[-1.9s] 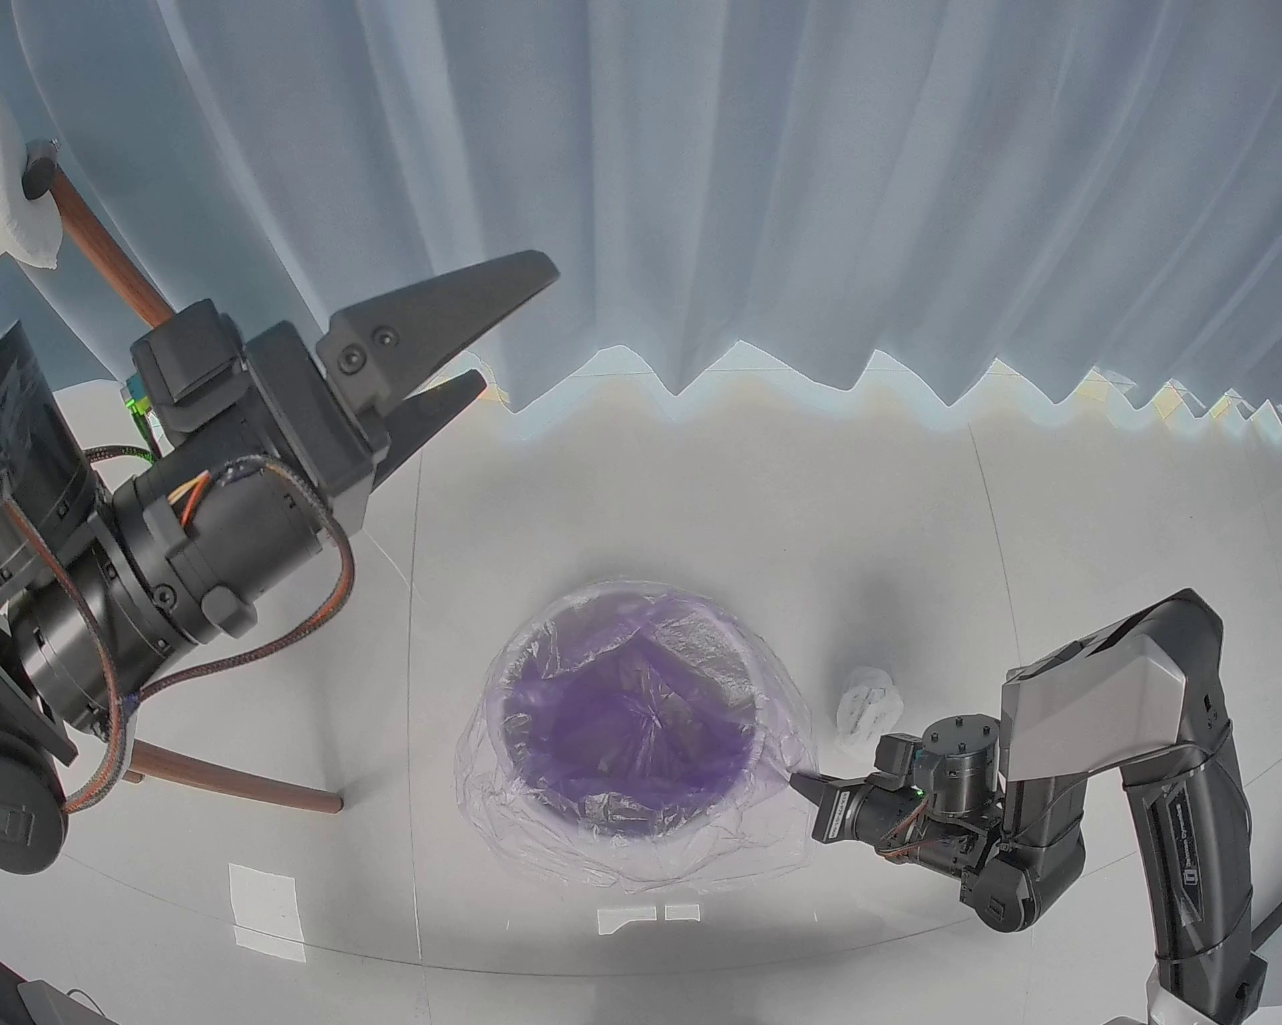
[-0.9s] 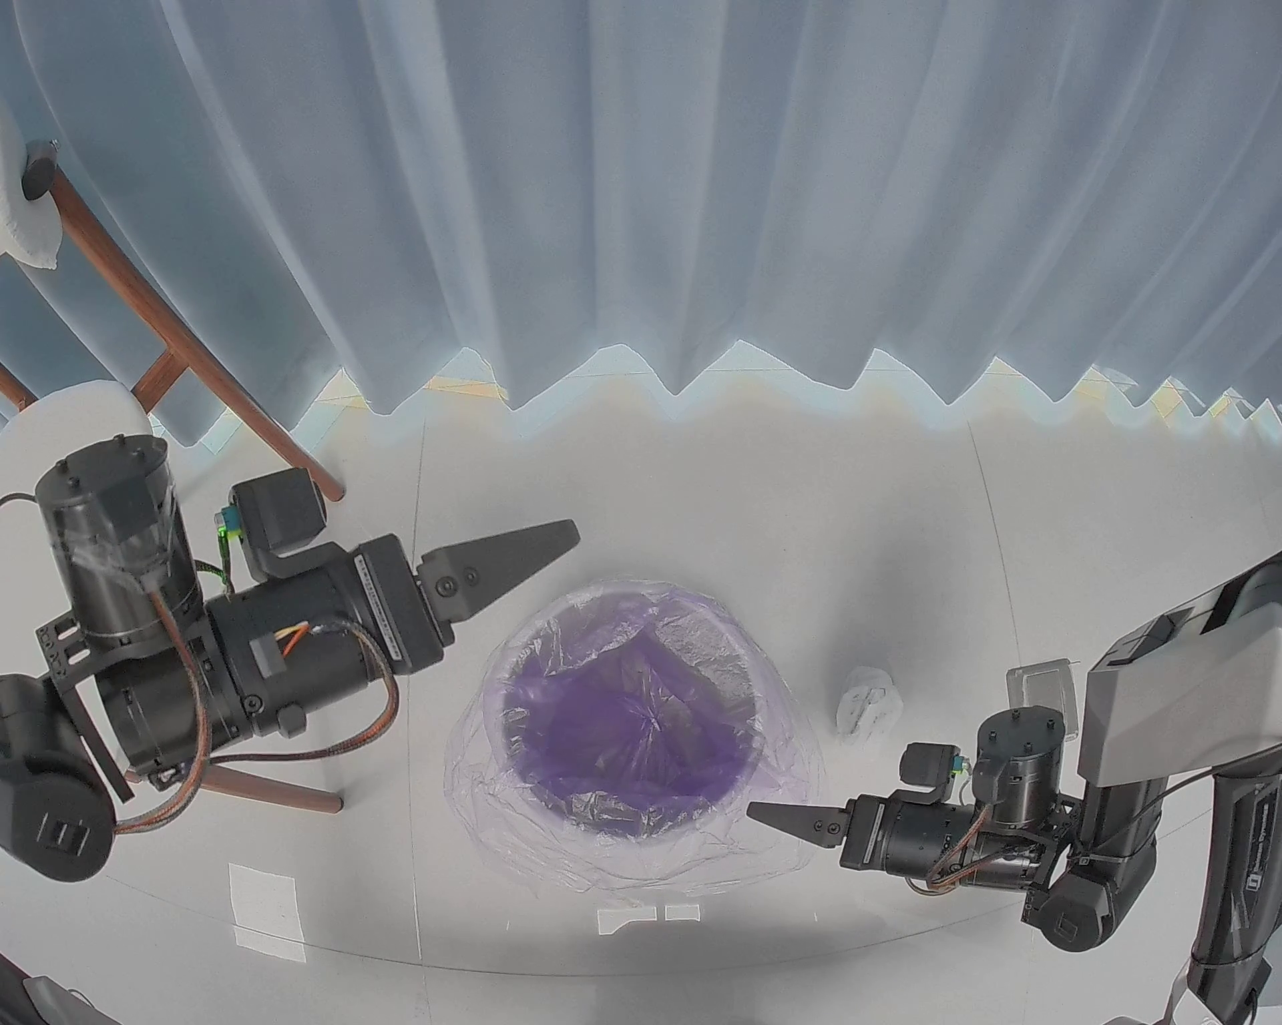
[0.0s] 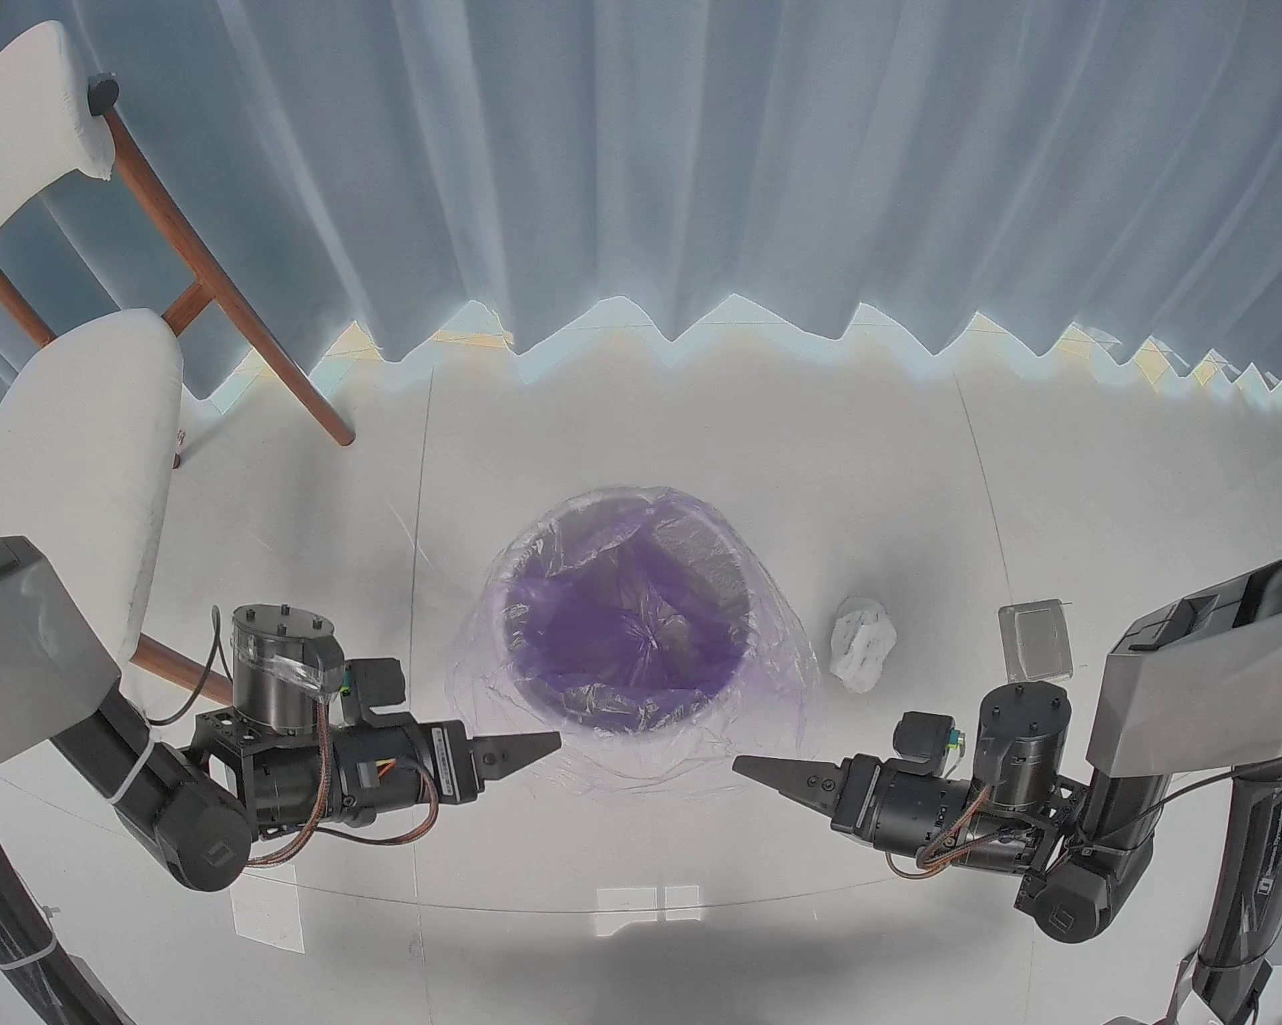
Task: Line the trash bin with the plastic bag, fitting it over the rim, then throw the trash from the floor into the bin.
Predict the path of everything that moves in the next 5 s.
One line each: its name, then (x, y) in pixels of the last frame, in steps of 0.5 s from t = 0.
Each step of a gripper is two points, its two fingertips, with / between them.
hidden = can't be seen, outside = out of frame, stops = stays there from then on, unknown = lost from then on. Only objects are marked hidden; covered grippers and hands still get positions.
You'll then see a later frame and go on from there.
purple plastic bag: (633, 639) (633, 635) (633, 635) (633, 635) (633, 631) (633, 629) (633, 630) (631, 631) (631, 631) (634, 666) (635, 720)
crumpled white paper: (861, 645) (861, 641) (861, 641) (861, 641) (861, 641) (861, 641) (861, 641) (861, 641) (861, 641) (865, 666) (867, 703)
robot's left gripper: (476, 743)/(556, 739) (446, 714)/(525, 729) (463, 742)/(538, 759) (472, 733)/(547, 751) (510, 728)/(513, 729) (500, 751)/(504, 752) (507, 783)/(511, 783) (461, 791)/(542, 801) (441, 710)/(536, 727) (379, 596)/(481, 610) (377, 522)/(485, 522)
robot's right gripper: (743, 771)/(788, 796) (739, 779)/(785, 803) (736, 792)/(785, 811) (733, 800)/(783, 817) (729, 807)/(781, 823) (728, 810)/(780, 825) (726, 819)/(779, 832) (725, 824)/(778, 838) stops

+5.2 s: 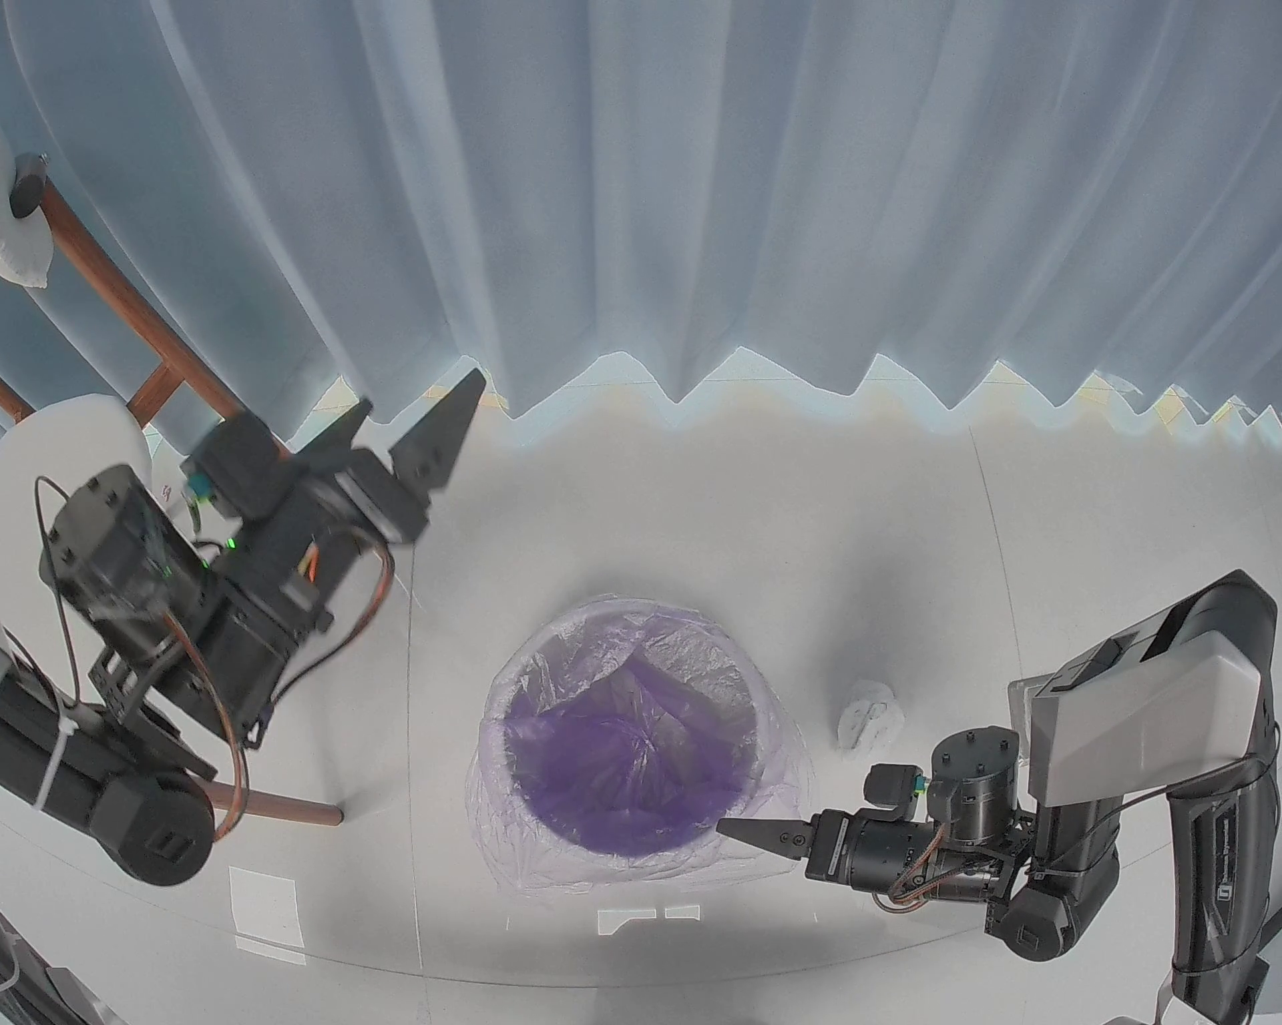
robot's left gripper: (366, 397)/(472, 367) (445, 265)/(487, 169) (539, 483)/(639, 477) (538, 548)/(622, 582) (572, 584)/(650, 618) (602, 594)/(610, 597) (578, 576)/(581, 577) (568, 541)/(589, 545) (553, 557)/(636, 558) (527, 557)/(610, 553) (438, 507)/(532, 506)
robot's right gripper: (726, 832)/(779, 846) (726, 834)/(779, 848) (725, 835)/(779, 848) (722, 837)/(777, 850) (721, 838)/(776, 851) (719, 841)/(774, 853) (719, 841)/(774, 853) (719, 841)/(774, 853) (719, 843)/(773, 854) (718, 843)/(773, 854) (725, 824)/(805, 803)

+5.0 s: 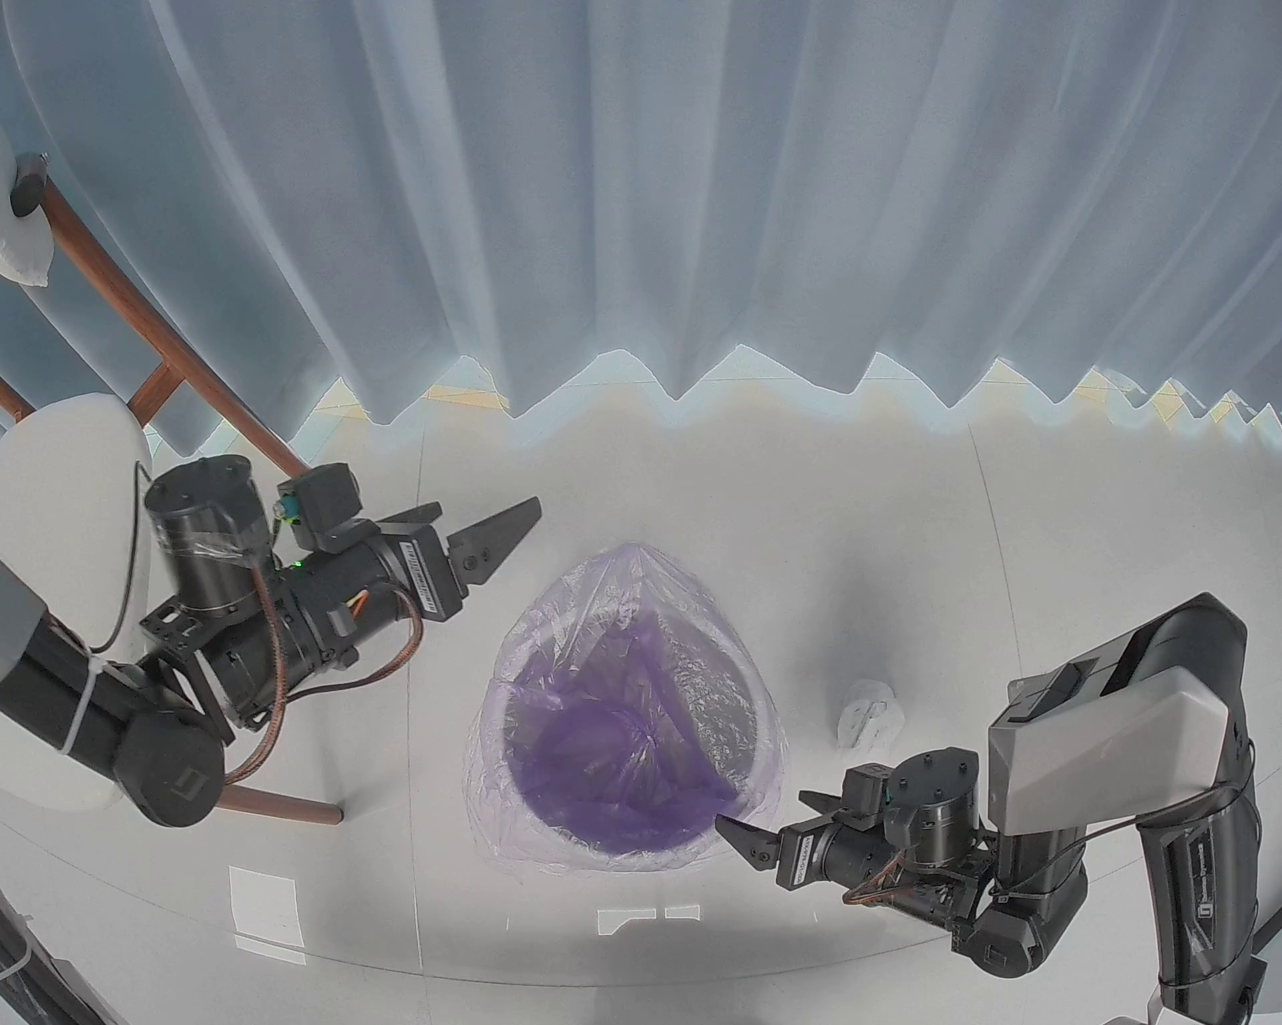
robot's left gripper: (438, 507)/(532, 506) (384, 452)/(483, 456) (378, 440)/(478, 444) (378, 443)/(478, 447) (379, 445)/(479, 449) (380, 445)/(480, 450) (386, 452)/(489, 463) (388, 458)/(491, 470) (388, 459)/(491, 472) (386, 449)/(489, 460) (386, 448)/(489, 460)
robot's right gripper: (725, 824)/(805, 803) (708, 743)/(803, 713) (724, 684)/(816, 661) (740, 688)/(810, 671) (755, 685)/(768, 681) (754, 678)/(767, 675) (747, 674)/(752, 674) (780, 622)/(785, 622) (794, 633)/(799, 634) (760, 634)/(817, 647) (786, 626)/(859, 644)

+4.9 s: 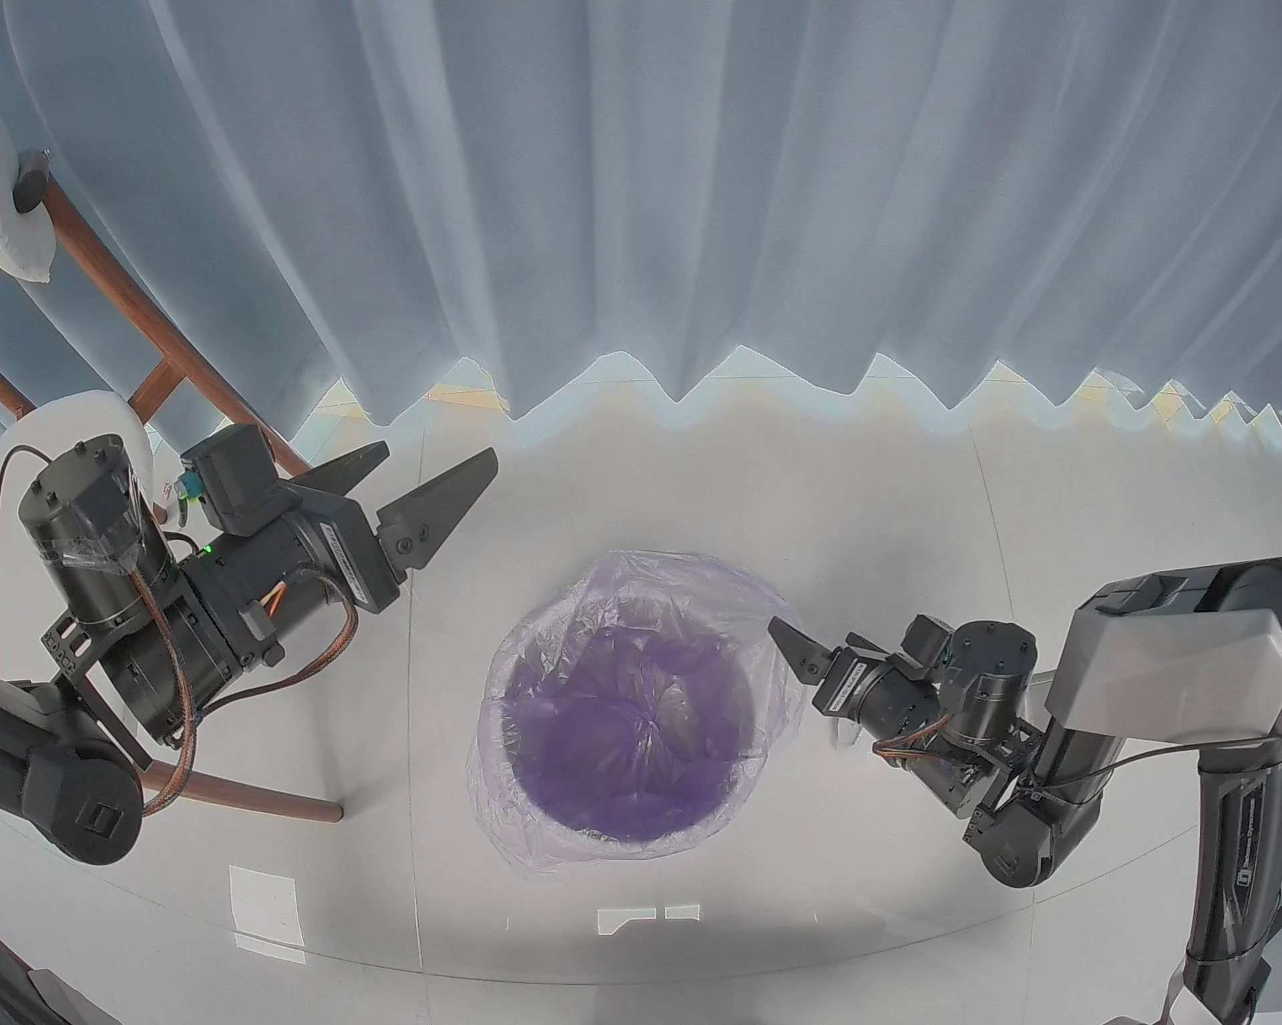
purple plastic bag: (635, 707) (635, 711) (634, 709) (633, 706) (634, 709) (635, 711) (635, 711) (618, 711) (590, 712) (568, 716) (547, 720)
crumpled white paper: (867, 719) hidden hidden (867, 719) (867, 719) (867, 719) (867, 719) (853, 719) (830, 720) (812, 725) (795, 731)
robot's left gripper: (385, 448)/(488, 460) (388, 452)/(492, 466) (402, 465)/(507, 483) (402, 467)/(507, 485) (404, 468)/(510, 487) (397, 451)/(503, 468) (391, 429)/(497, 443) (395, 409)/(496, 409) (383, 389)/(476, 375) (369, 380)/(464, 369) (366, 392)/(463, 382)
robot's right gripper: (779, 627)/(852, 644) (782, 649)/(852, 665) (778, 631)/(819, 680) (793, 586)/(805, 659) (797, 602)/(818, 666) (797, 627)/(833, 678) (825, 595)/(865, 643) (805, 688)/(874, 691) (811, 692)/(883, 696) (818, 689)/(884, 701) (787, 716)/(852, 730)

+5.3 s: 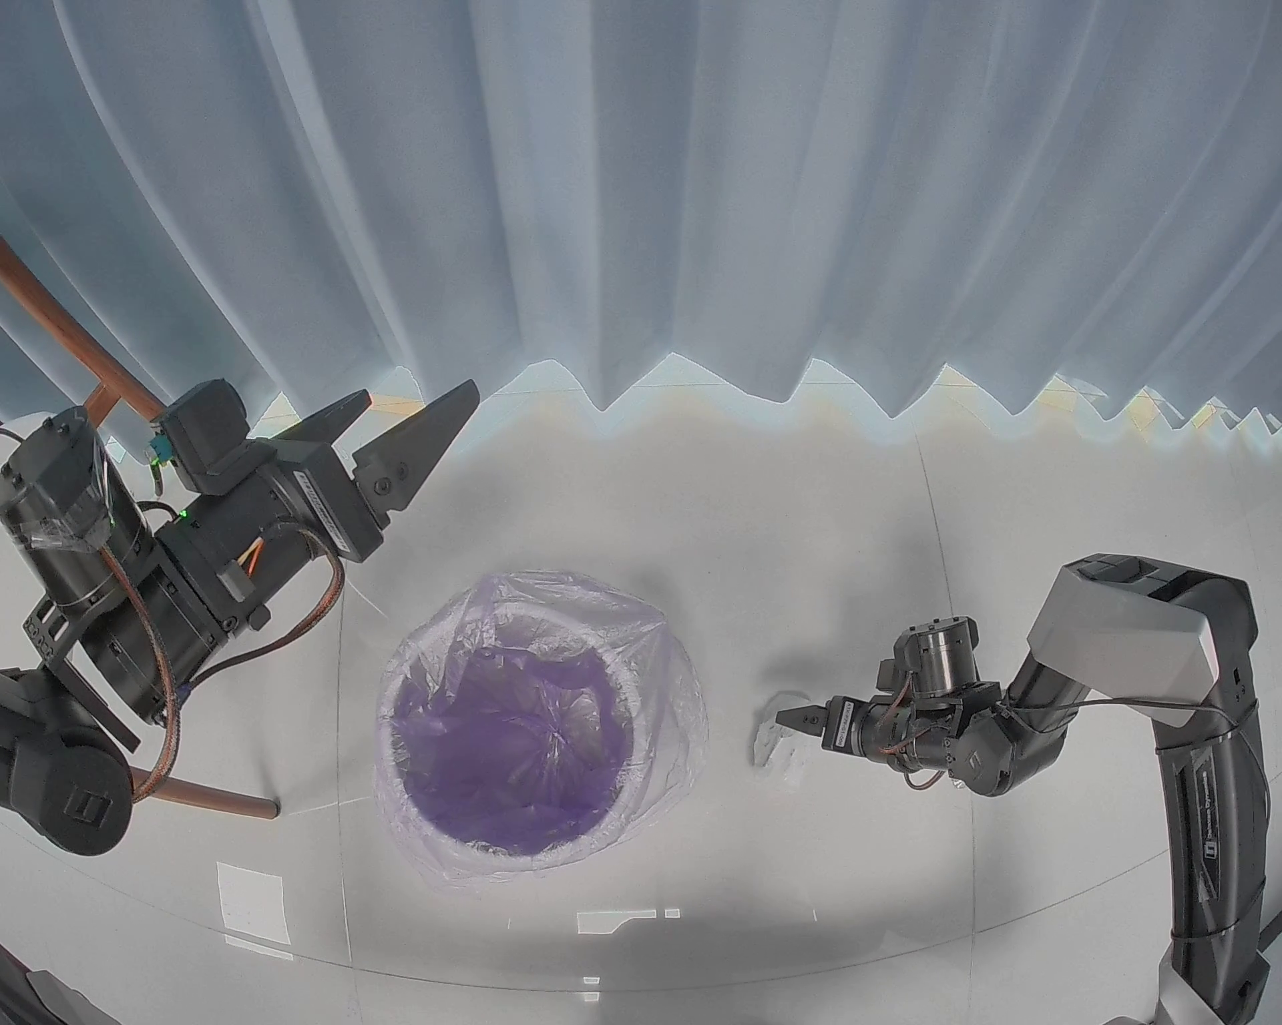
purple plastic bag: (535, 723) (595, 731) (607, 733) (607, 733) (607, 733) (607, 733) (587, 710) (534, 668) (499, 654) stops
crumpled white paper: (785, 735) (825, 736) (838, 740) (829, 740) (816, 738) (804, 737) (781, 722) (729, 692) (700, 681) stops
robot's left gripper: (365, 396)/(467, 391) (368, 396)/(471, 394) (370, 400)/(473, 399) (370, 400)/(473, 399) (373, 398)/(476, 398) (372, 394)/(476, 393) (360, 337)/(460, 320) (357, 338)/(457, 320) (349, 332)/(451, 309) (362, 351)/(464, 331) (365, 355)/(468, 337)
robot's right gripper: (782, 721)/(847, 735) (787, 728)/(853, 746) (841, 745)/(845, 746) (850, 752)/(859, 755) (808, 754)/(878, 766) (802, 783)/(874, 777) (812, 778)/(880, 768) (812, 745)/(882, 735) (780, 699)/(850, 708) (720, 671)/(789, 691) (696, 664)/(765, 684)

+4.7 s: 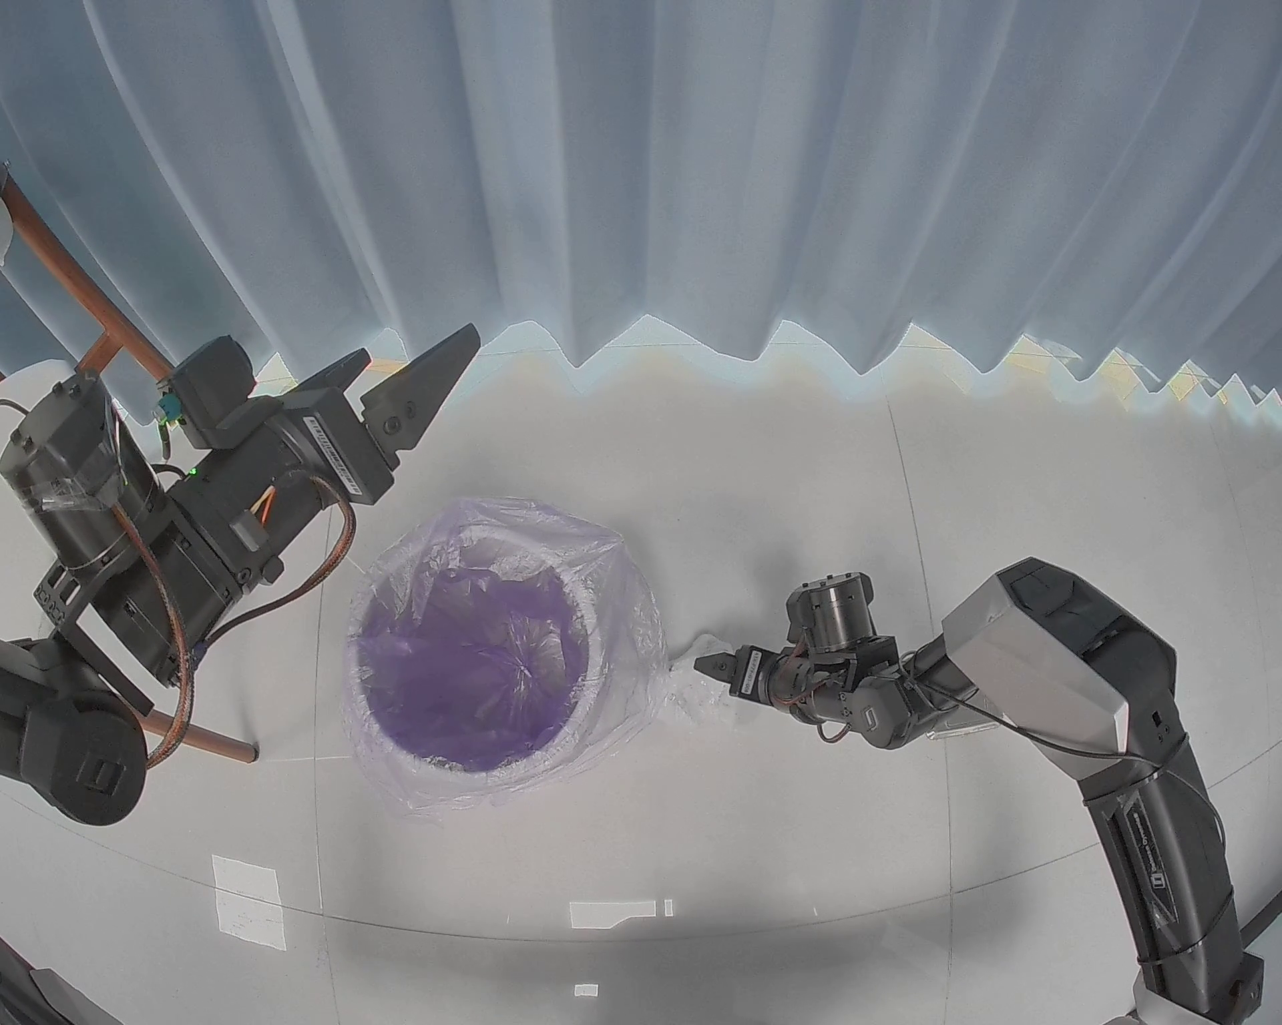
purple plastic bag: (499, 653) (499, 653) (499, 653) (499, 653) (499, 653) (509, 673) (596, 754) (641, 795) stops
crumpled white paper: (701, 679) (699, 681) (693, 685) (719, 661) (773, 645) (791, 721) (700, 768) (628, 789) (630, 817) (624, 813) (617, 796)
robot's left gripper: (365, 355)/(468, 336) (366, 356)/(469, 337) (365, 356)/(469, 337) (365, 355)/(468, 337) (369, 360)/(473, 343) (395, 413)/(502, 410) (413, 412)/(524, 419) (430, 407)/(544, 416) (439, 406)/(555, 418) (446, 407)/(564, 420) (451, 346)/(562, 337)
robot's right gripper: (702, 669)/(771, 689) (697, 664)/(765, 684) (719, 680)/(727, 683) (748, 648)/(755, 652) (816, 628)/(823, 633) (837, 695)/(845, 700) (750, 726)/(759, 729) (668, 782)/(677, 785) (667, 819)/(675, 820) (649, 807)/(711, 817) (648, 784)/(721, 797)

